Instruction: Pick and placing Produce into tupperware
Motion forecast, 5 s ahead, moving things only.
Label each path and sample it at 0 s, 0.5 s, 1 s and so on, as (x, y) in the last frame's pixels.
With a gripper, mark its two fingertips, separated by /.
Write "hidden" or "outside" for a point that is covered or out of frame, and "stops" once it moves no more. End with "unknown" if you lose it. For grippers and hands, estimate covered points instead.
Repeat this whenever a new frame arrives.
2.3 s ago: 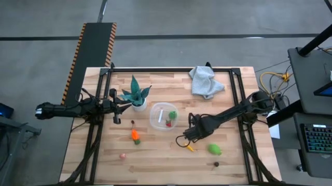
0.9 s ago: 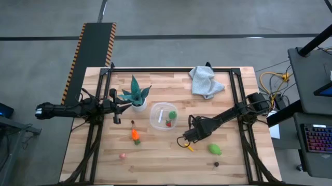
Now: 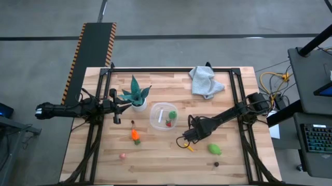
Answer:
red toy strawberry: (169, 123) (169, 123) (169, 123) hidden hidden hidden hidden hidden (165, 117) stops
robot's right gripper: (201, 134)/(206, 130) (194, 134)/(199, 129) (181, 130)/(185, 125) (168, 121)/(172, 115) (161, 118)/(164, 112) (160, 122)/(163, 116) (159, 123)/(162, 116) (159, 123)/(161, 116) (166, 128)/(168, 119) (179, 139)/(182, 131) (184, 147)/(187, 140)

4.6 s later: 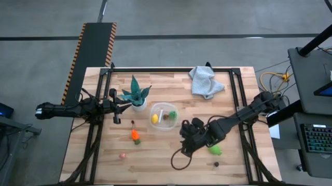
robot's right gripper: (181, 141)/(184, 133) (185, 149)/(188, 141) (188, 150)/(191, 143) (188, 150)/(191, 143) (188, 149)/(189, 146) (188, 147)/(188, 146) (181, 142)/(181, 142) (171, 134)/(171, 133) (165, 124)/(165, 124) (164, 120)/(164, 120) (164, 120)/(164, 120)

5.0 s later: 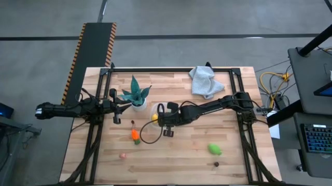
robot's right gripper: (164, 120)/(164, 120) (164, 120)/(164, 119) (163, 122)/(164, 117) (161, 121)/(162, 117) (164, 120)/(165, 116) (191, 133)/(191, 129) (214, 147)/(215, 143) (217, 159)/(220, 154) (211, 157)/(218, 147) (211, 154)/(217, 144) (210, 151)/(217, 141)

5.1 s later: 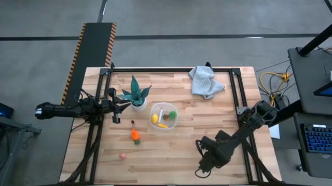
robot's right gripper: (210, 151)/(216, 141) (211, 154)/(217, 145) (211, 156)/(217, 147) (211, 156)/(216, 148) (212, 155)/(215, 149) (212, 155)/(215, 149) (210, 154)/(213, 148) (201, 150)/(204, 144) (180, 134)/(182, 127) (168, 116)/(170, 110) (164, 119)/(165, 113)

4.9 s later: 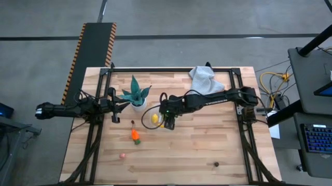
robot's right gripper: (164, 118)/(165, 112) (163, 121)/(164, 115) (161, 125)/(162, 118) (158, 124)/(159, 115) (174, 127)/(175, 117) (193, 149)/(194, 138) (209, 169)/(208, 158) (212, 166)/(214, 155) (217, 172)/(216, 161) stops

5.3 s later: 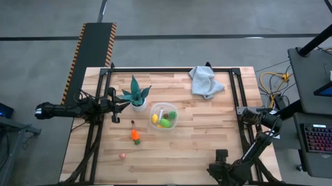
robot's right gripper: (216, 170)/(215, 161) (216, 169)/(215, 164) (215, 168)/(215, 164) (204, 163)/(204, 160) (185, 147)/(185, 144) (170, 125)/(169, 122) (163, 113)/(162, 110) (163, 109)/(162, 105) (163, 109)/(162, 105) (166, 104)/(166, 101) (200, 106)/(200, 103)

